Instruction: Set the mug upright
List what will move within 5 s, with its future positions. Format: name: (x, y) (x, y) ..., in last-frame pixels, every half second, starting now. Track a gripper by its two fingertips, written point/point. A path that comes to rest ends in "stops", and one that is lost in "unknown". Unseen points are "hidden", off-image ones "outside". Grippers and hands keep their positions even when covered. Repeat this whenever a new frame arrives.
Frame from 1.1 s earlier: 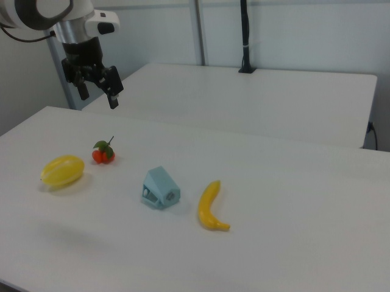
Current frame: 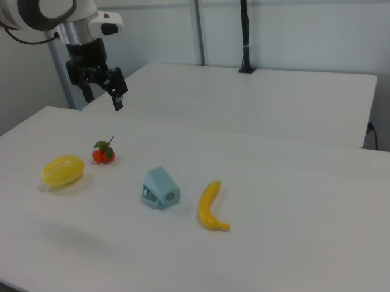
light blue mug: (161, 187) (161, 187) (161, 187) (161, 187) (162, 187) (160, 184) (145, 165) (131, 146) (131, 142) (140, 148) (149, 155)
robot gripper: (90, 101)/(119, 109) (110, 102)/(122, 111) (131, 131)/(140, 138) (147, 154)/(155, 160) (154, 169)/(161, 174) (157, 178)/(165, 182) (146, 162)/(152, 166) (135, 146)/(140, 149) (136, 144)/(141, 146) (147, 151)/(151, 153) (157, 158)/(162, 159)

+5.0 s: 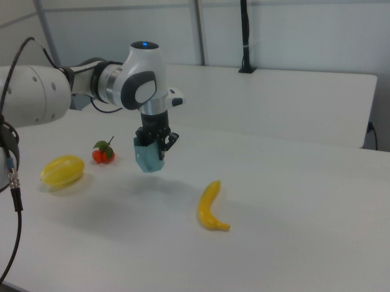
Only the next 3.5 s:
light blue mug: (149, 155) (152, 163) (154, 167) stops
robot gripper: (157, 158)/(161, 159) (159, 165)/(164, 167) (151, 154)/(162, 157) (135, 130)/(156, 135) (119, 110)/(148, 118) (106, 106)/(135, 114) (92, 101)/(121, 110) (82, 97)/(112, 106)

